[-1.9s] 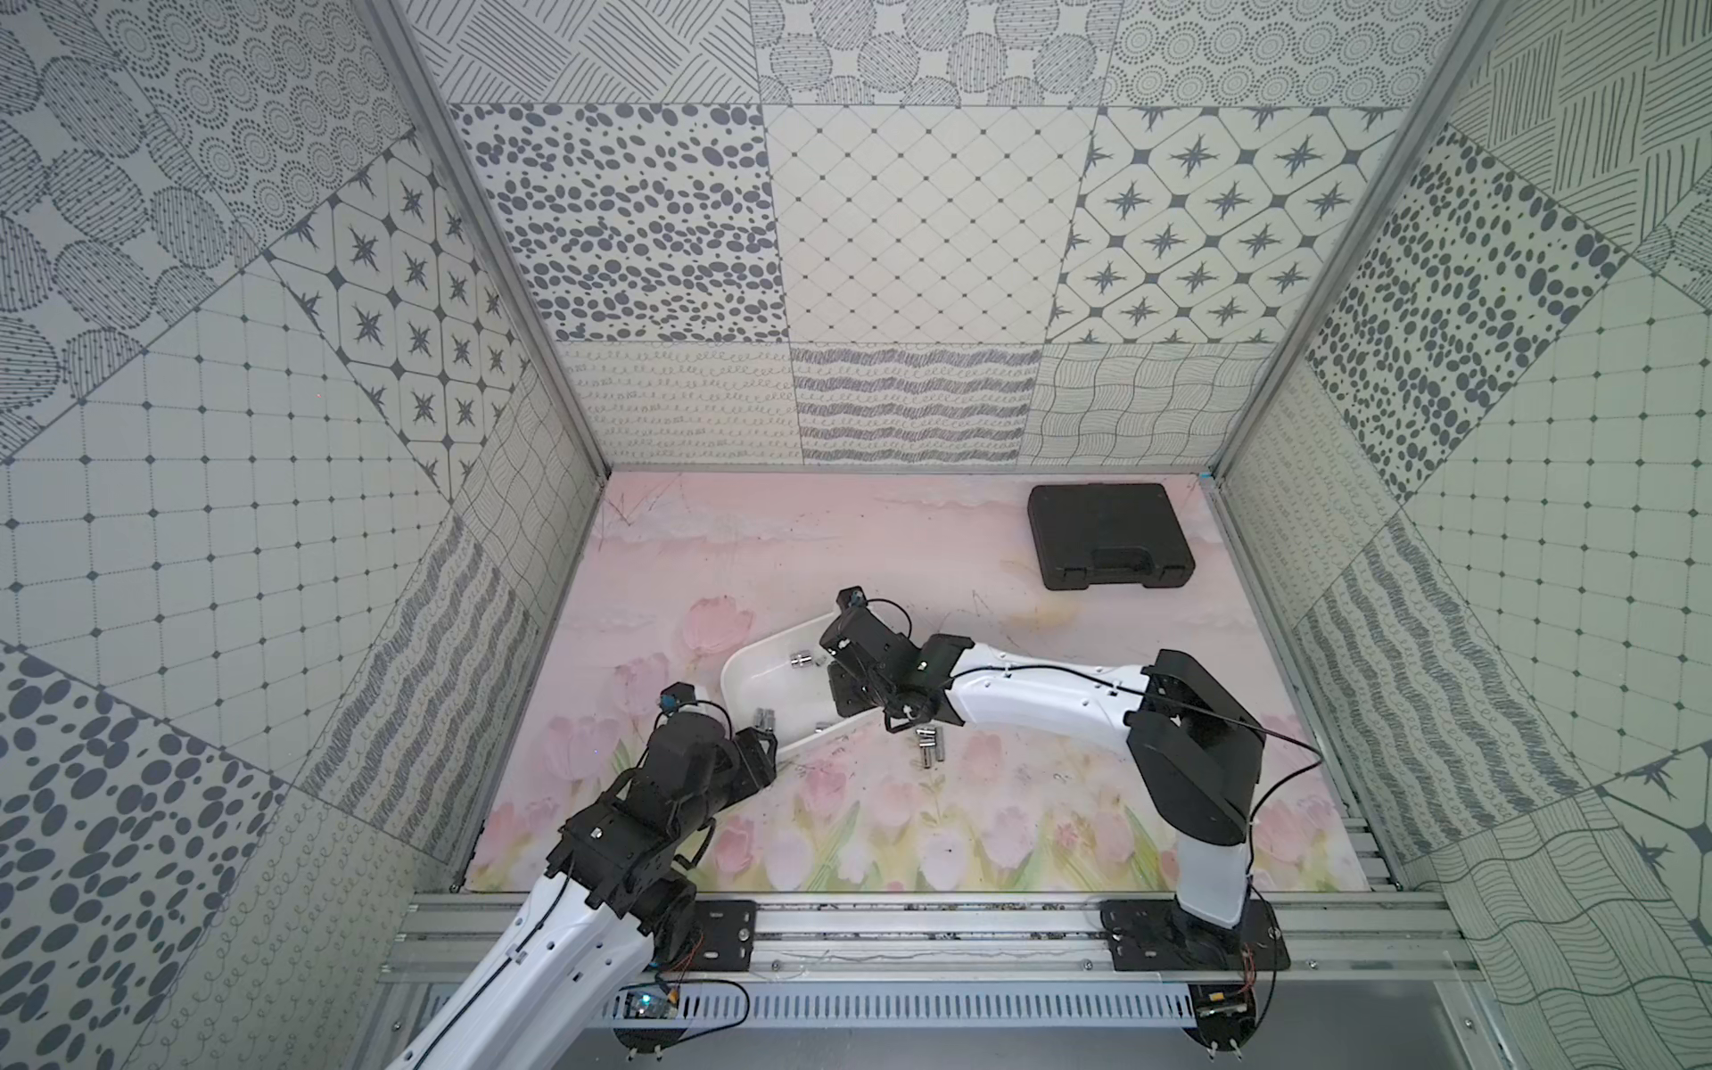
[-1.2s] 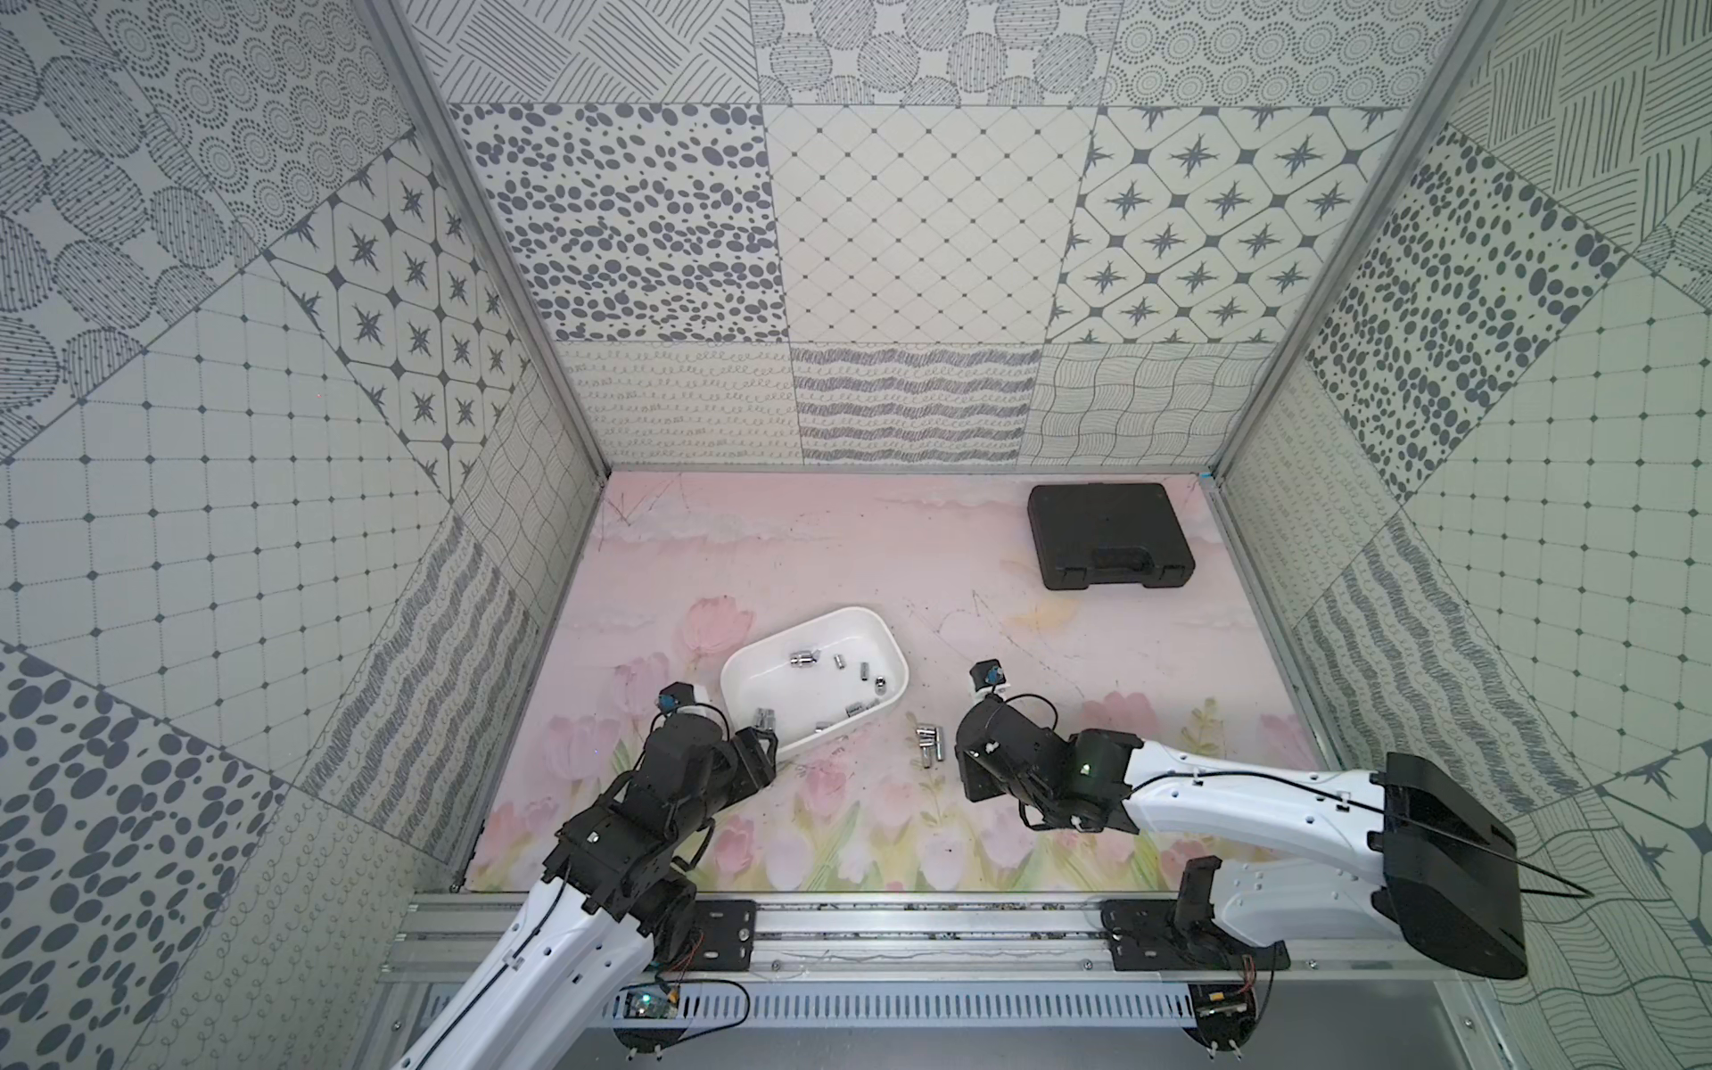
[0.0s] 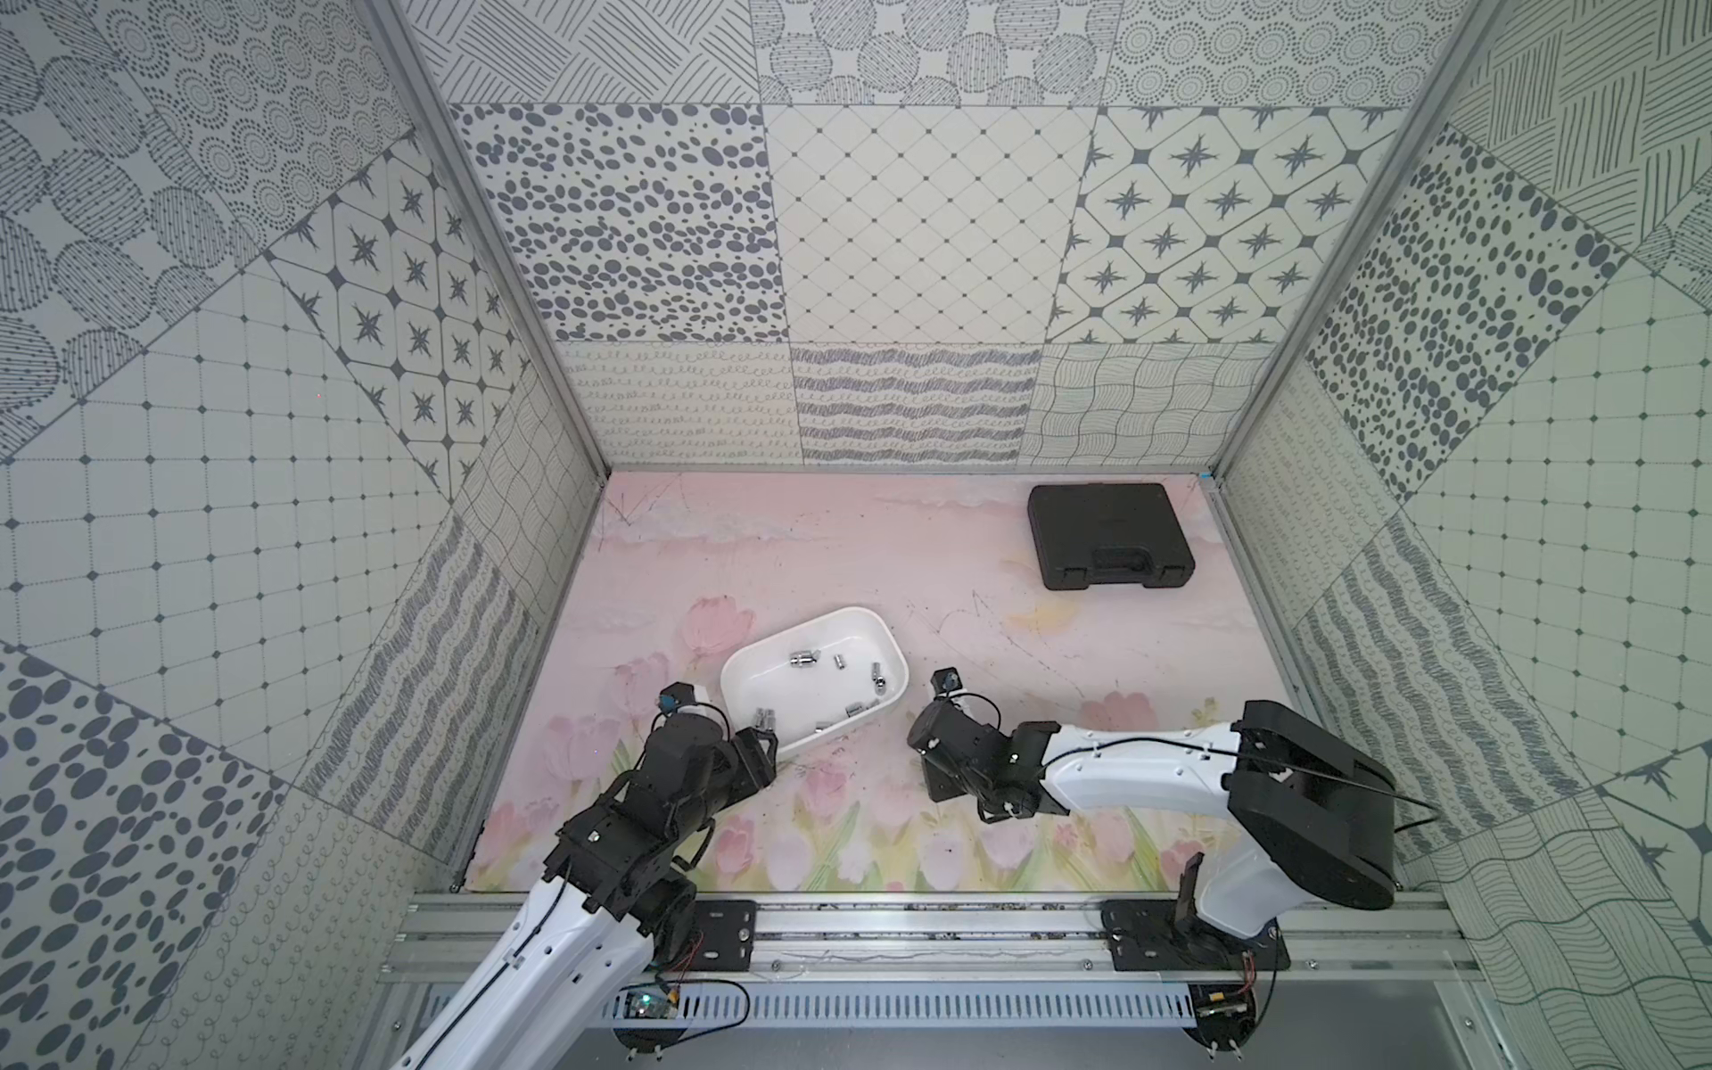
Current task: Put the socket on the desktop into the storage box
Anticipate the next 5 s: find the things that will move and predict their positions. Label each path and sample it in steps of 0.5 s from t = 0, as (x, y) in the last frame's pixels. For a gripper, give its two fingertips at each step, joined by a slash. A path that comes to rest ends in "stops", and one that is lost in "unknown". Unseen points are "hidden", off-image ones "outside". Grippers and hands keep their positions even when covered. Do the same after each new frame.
right gripper: (928, 776)/(923, 744) (930, 774)/(925, 744) (934, 767)/(929, 740) (936, 759)/(931, 737) (943, 753)/(939, 732) (923, 739)/(920, 718) (856, 716)/(853, 694) (865, 715)/(858, 687) (925, 782)/(917, 752) (927, 806)/(919, 778) (904, 793)/(896, 770)

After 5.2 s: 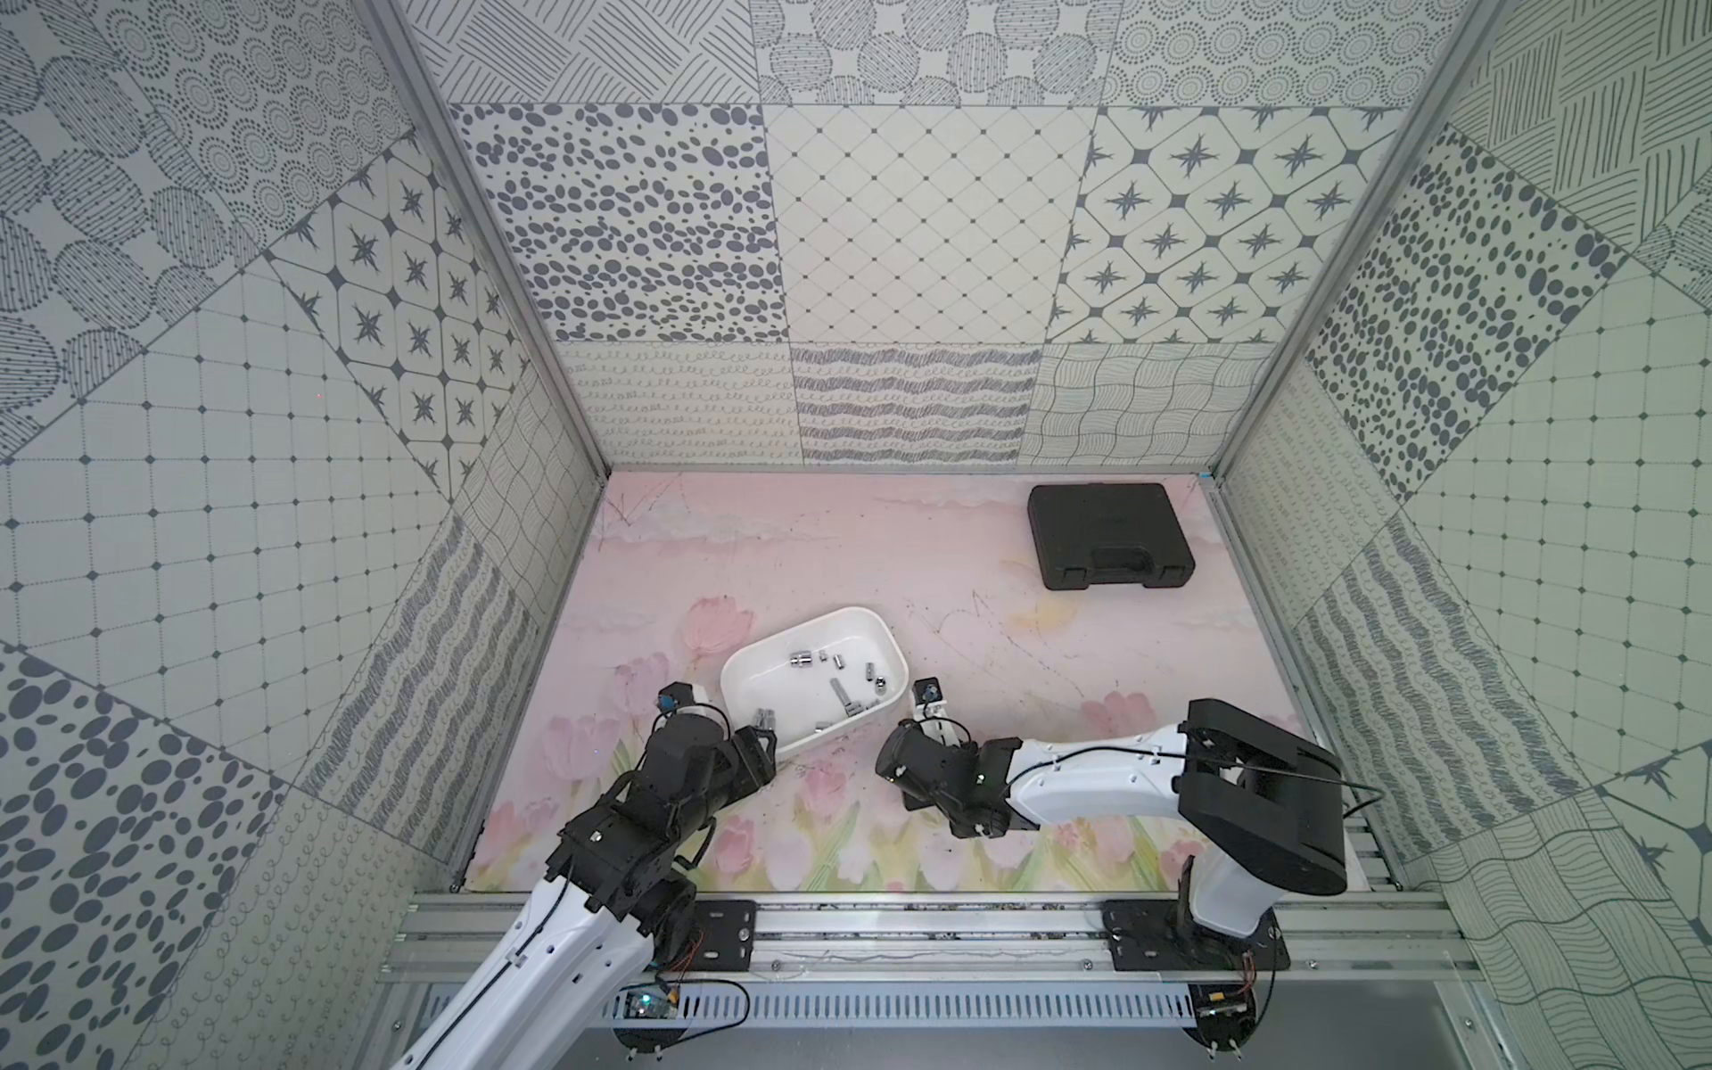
right gripper: (899, 789)/(891, 768) (897, 797)/(889, 775) (885, 779)/(878, 758) (837, 717)/(832, 695) (856, 706)/(848, 679) (958, 776)/(950, 741) (926, 799)/(917, 769) (901, 783)/(891, 758) (890, 770)/(879, 750) stops

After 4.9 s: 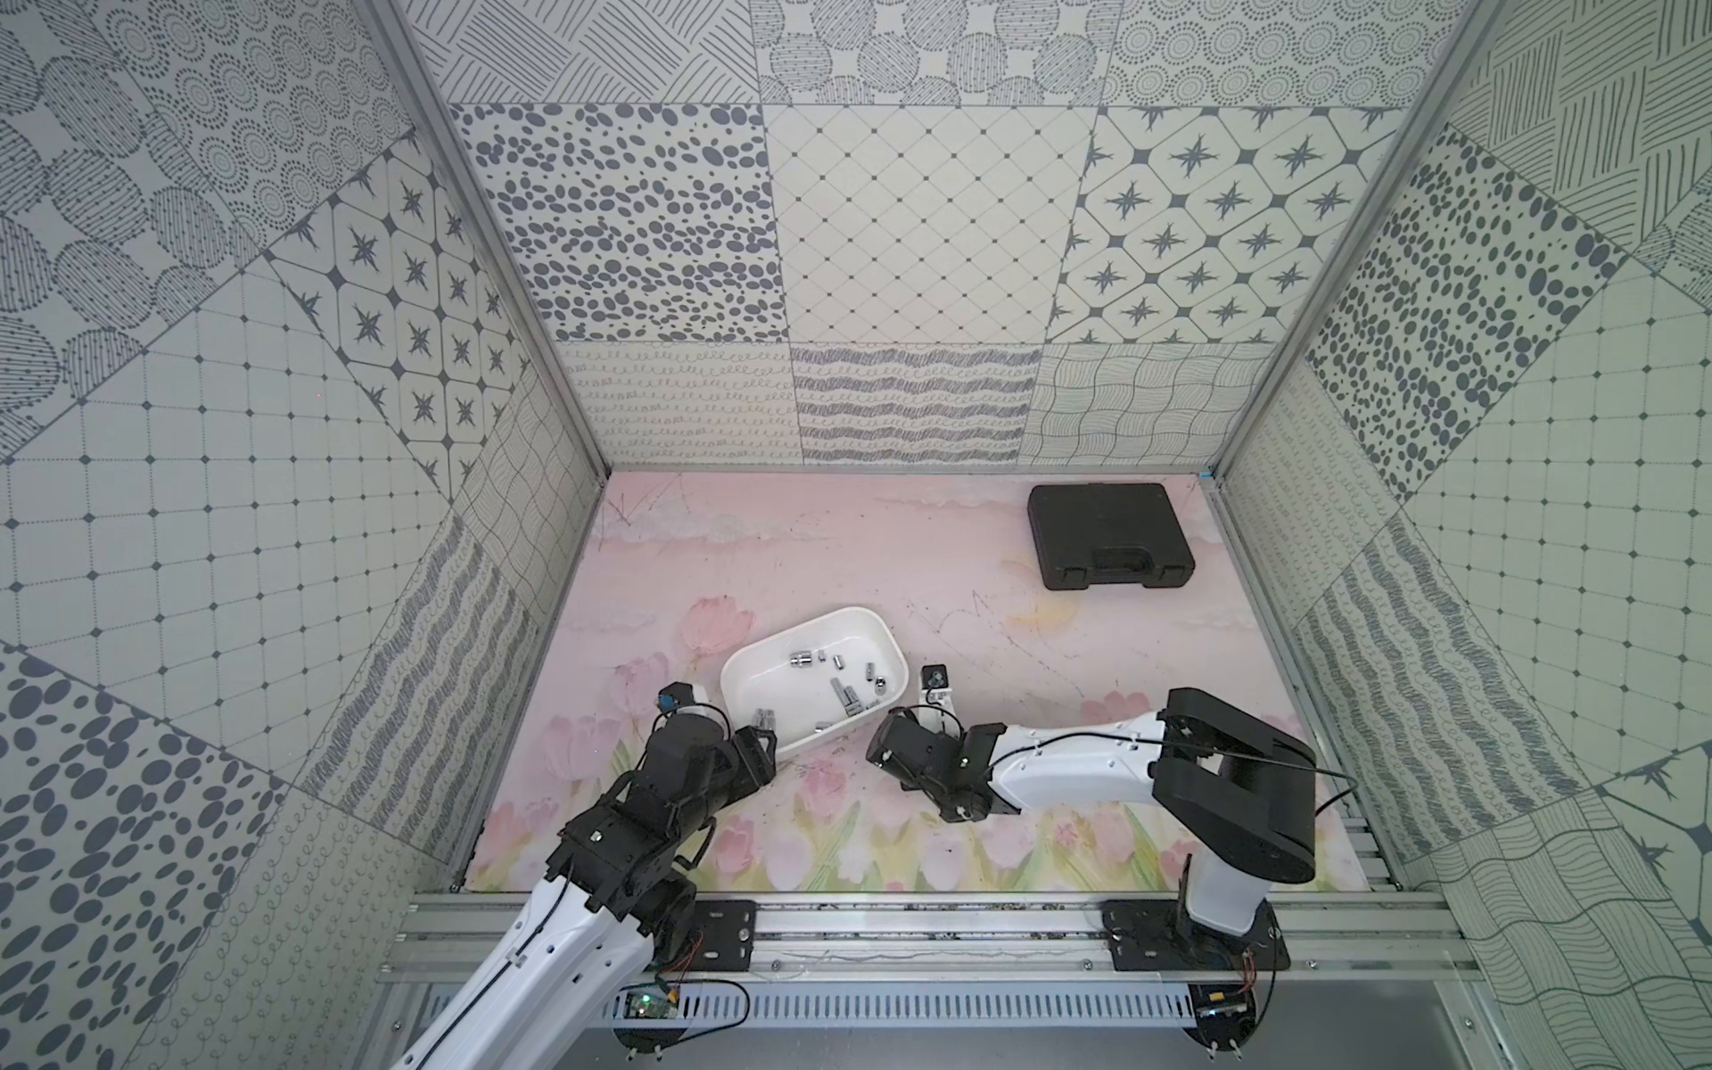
right gripper: (880, 768)/(872, 752) (879, 766)/(871, 750) (876, 762)/(868, 744) (848, 720)/(840, 698) (867, 760)/(856, 733) (875, 828)/(874, 799) (871, 856)/(874, 829) (868, 854)/(871, 829) (864, 852)/(867, 831) (861, 851)/(864, 832) (871, 817)/(867, 798)

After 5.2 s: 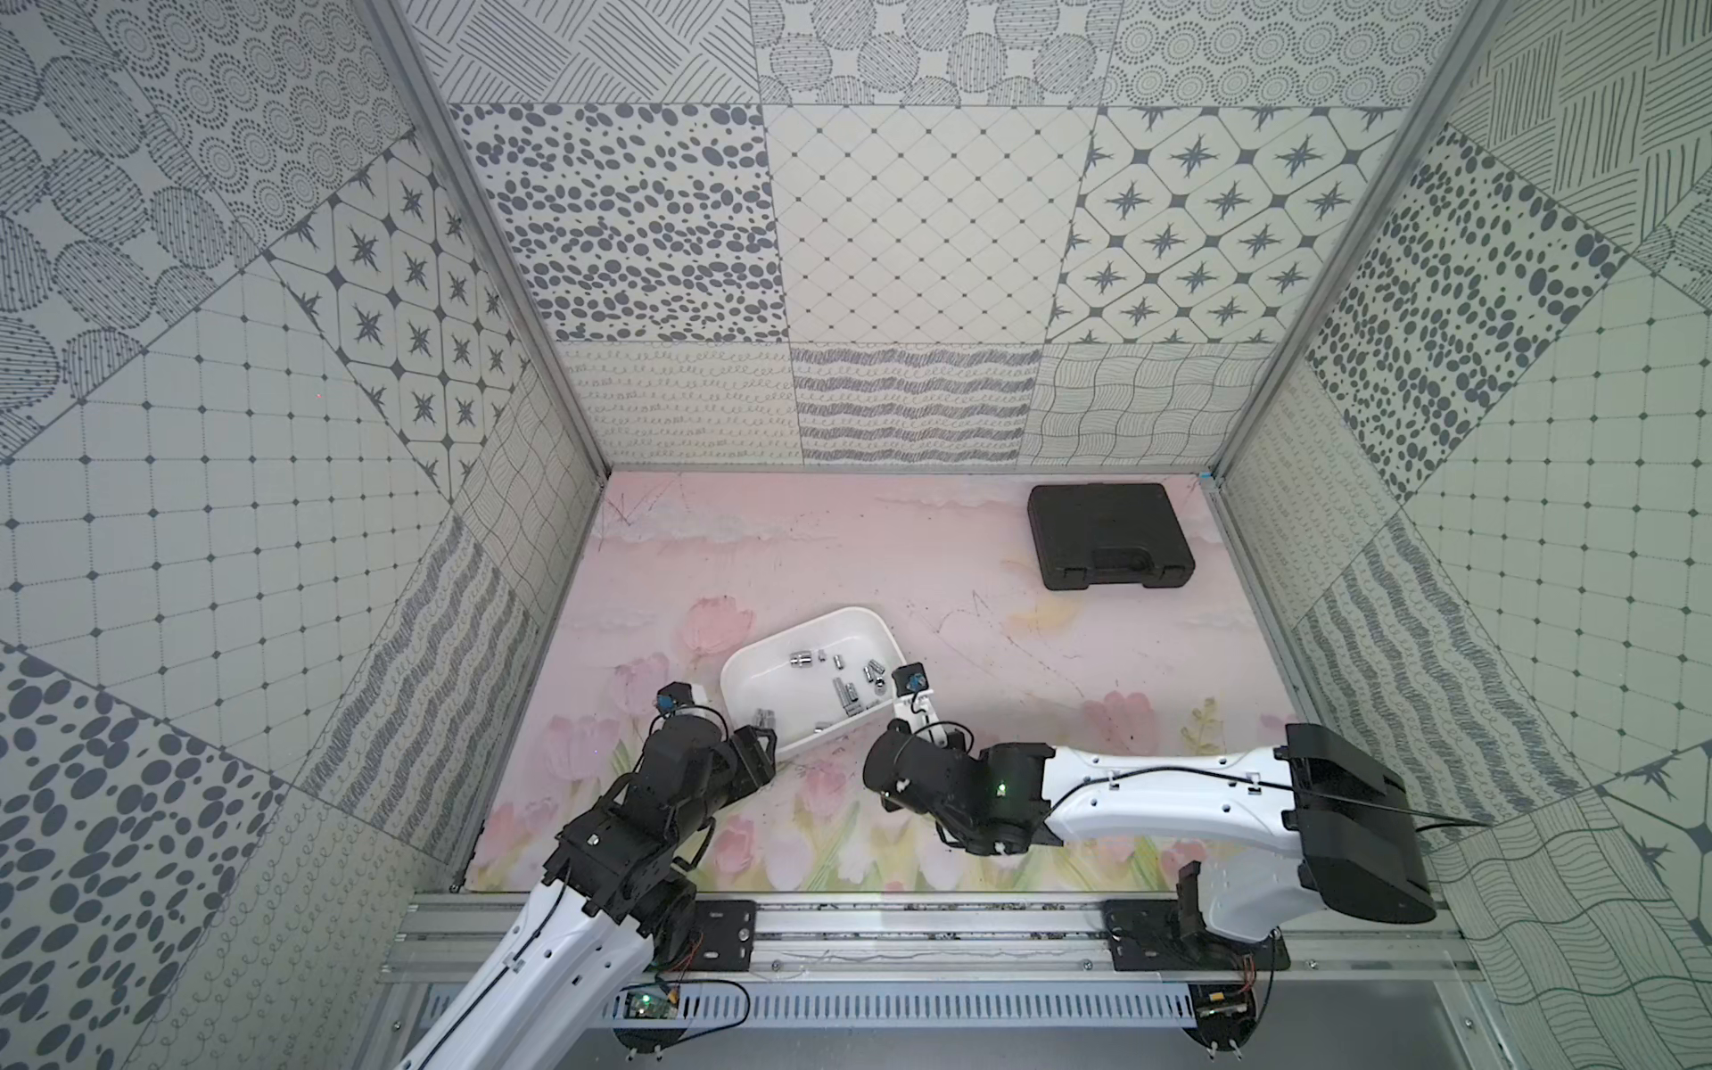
white plastic storage box: (816, 679) (816, 679) (816, 679) (816, 679) (845, 658) stops
medium silver socket: (851, 693) hidden (851, 695) (851, 695) (880, 677) stops
small silver socket: hidden hidden (853, 706) (853, 706) (880, 687) stops
left gripper: (765, 717)/(773, 757) (763, 717)/(771, 757) (765, 717)/(773, 757) (768, 709)/(784, 741) (795, 666)/(810, 701) (728, 667)/(781, 665) (661, 669)/(752, 629) (650, 655)/(744, 634) (658, 647)/(752, 631) stops
right gripper: (877, 794)/(869, 776) (856, 704)/(850, 680) (880, 709)/(869, 666) (998, 736)/(990, 682) (1051, 733)/(1043, 674) (1077, 682)/(1119, 653) (1102, 631)/(1196, 631) (1102, 618)/(1190, 623) (1107, 621)/(1196, 629) (1097, 613)/(1185, 621) (1098, 605)/(1188, 615)

